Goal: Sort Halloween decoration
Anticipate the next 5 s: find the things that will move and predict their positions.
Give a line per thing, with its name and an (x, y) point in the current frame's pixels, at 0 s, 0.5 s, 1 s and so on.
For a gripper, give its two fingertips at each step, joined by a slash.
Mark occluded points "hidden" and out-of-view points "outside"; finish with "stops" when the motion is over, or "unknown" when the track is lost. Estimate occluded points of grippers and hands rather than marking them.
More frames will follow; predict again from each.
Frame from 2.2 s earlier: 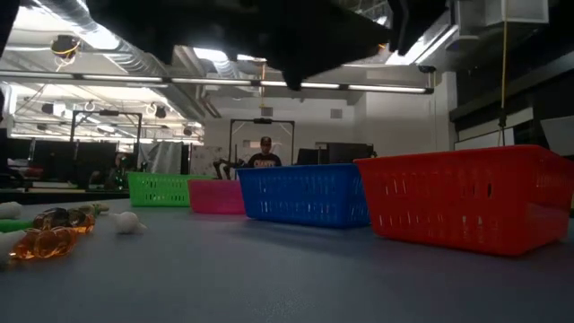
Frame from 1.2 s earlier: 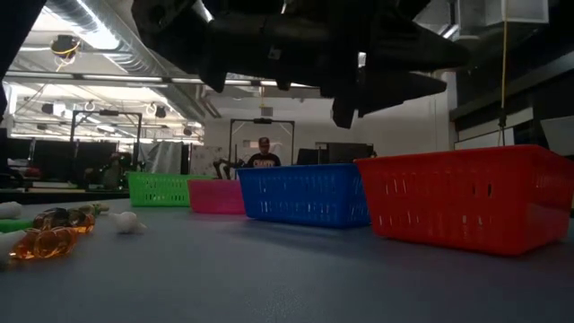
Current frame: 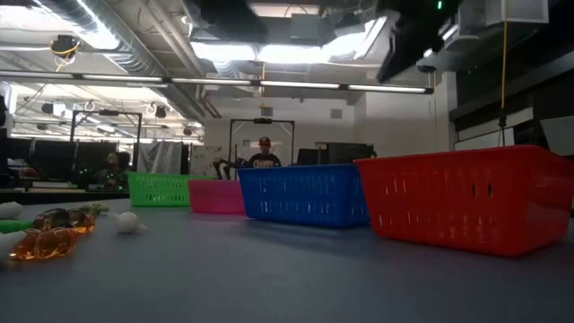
robot's left gripper: (268, 45)/(265, 36) (243, 114)/(242, 109) stops
robot's right gripper: (382, 82)/(381, 79) (414, 157)/(419, 157) (418, 184)/(428, 188) (413, 189)/(424, 193) (414, 210)/(427, 212) (417, 218)/(424, 219) (413, 214)/(417, 214) (383, 191)/(386, 192) (348, 155)/(351, 158) (333, 118)/(333, 123) (335, 117)/(334, 122)

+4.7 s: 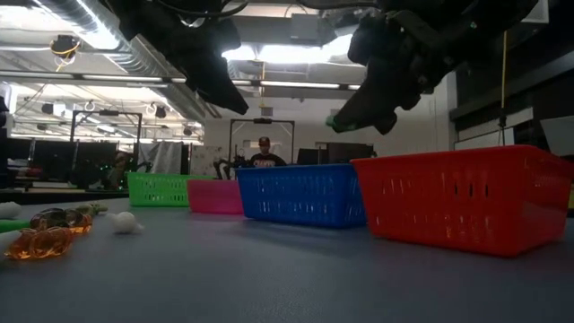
green toy finger: (339, 123) (339, 123) (339, 123) (319, 214) stops
robot's left gripper: (246, 113)/(246, 108) (246, 113)/(246, 108) (246, 113)/(246, 108) (245, 113)/(246, 109) (199, 143)/(199, 137) (136, 178)/(132, 175) (102, 213)/(97, 214) (96, 214)/(89, 215) (92, 215)/(89, 215) (92, 215)/(90, 215) (109, 200)/(107, 200)

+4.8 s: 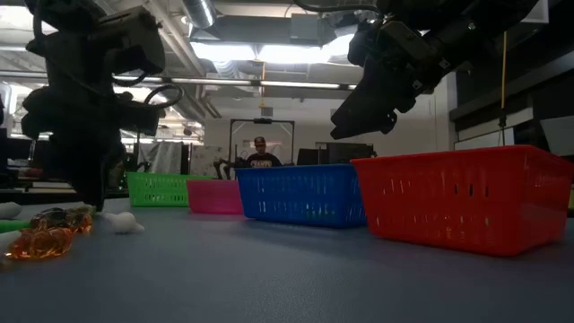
small beige toy skull: (95, 209) (122, 197) (156, 182) (218, 152) (220, 153) hidden hidden hidden hidden hidden hidden
robot's left gripper: (99, 208)/(97, 208) (113, 198)/(112, 197) (168, 180)/(168, 179) (225, 148)/(226, 146) (226, 149)/(227, 148) (224, 150)/(229, 146) (224, 151)/(227, 145) (177, 175)/(174, 165) (85, 189)/(86, 172) (25, 197)/(22, 183) (10, 204)/outside

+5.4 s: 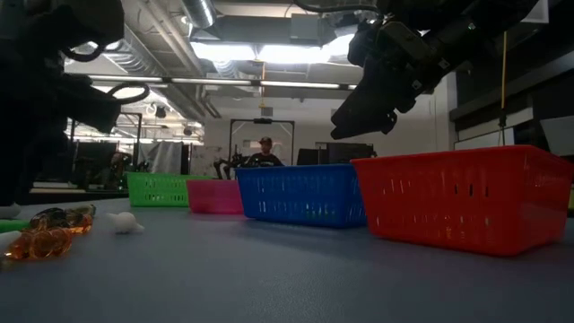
white toy ghost: (8, 211) (8, 211) (8, 211) (8, 211) (9, 211) (11, 210) (31, 201) (84, 181) (163, 135) stops
robot's left gripper: (15, 205)/(2, 202) (15, 205)/outside (7, 214)/outside (8, 215)/outside (8, 215)/(1, 216) (7, 214)/(1, 215) (24, 201)/(20, 201) (83, 181)/(84, 180) (162, 140)/(165, 139) (168, 131)/(170, 132) (165, 136)/(167, 137)

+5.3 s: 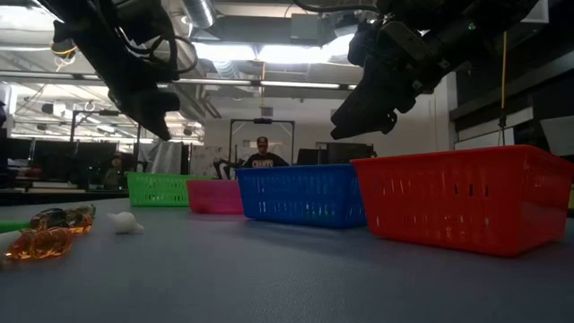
robot's right gripper: (332, 116)/(332, 131) (331, 116)/(332, 131) (331, 117)/(332, 131) (348, 102)/(346, 112) (388, 155)/(388, 154) (409, 174)/(404, 174) (423, 213)/(416, 210) (423, 217)/(416, 214) (419, 216)/(416, 215) (417, 213)/(416, 213) (392, 187)/(391, 188)

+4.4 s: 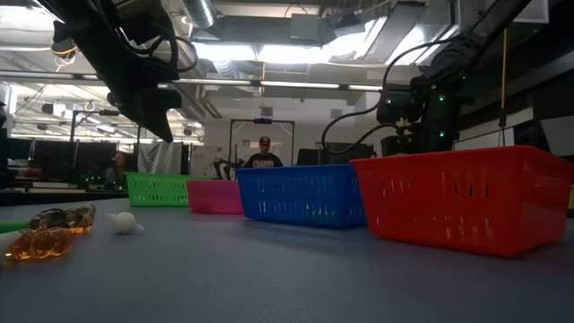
green toy finger: hidden hidden (338, 132) (341, 126) (336, 159) (326, 214) stops
robot's left gripper: (164, 137)/(170, 140) (164, 137)/(170, 140) (164, 137)/(170, 140) (164, 137)/(170, 140) (164, 137)/(170, 140) (164, 137)/(171, 140) (213, 105)/(220, 102) (212, 88)/(211, 78) (134, 130)/(128, 118) (120, 162)/(112, 154) (114, 182)/(105, 176)
robot's right gripper: (418, 215)/(416, 215) (402, 194)/(401, 194) (348, 146)/(346, 147) (349, 125)/(345, 127) (352, 123)/(342, 128) stops

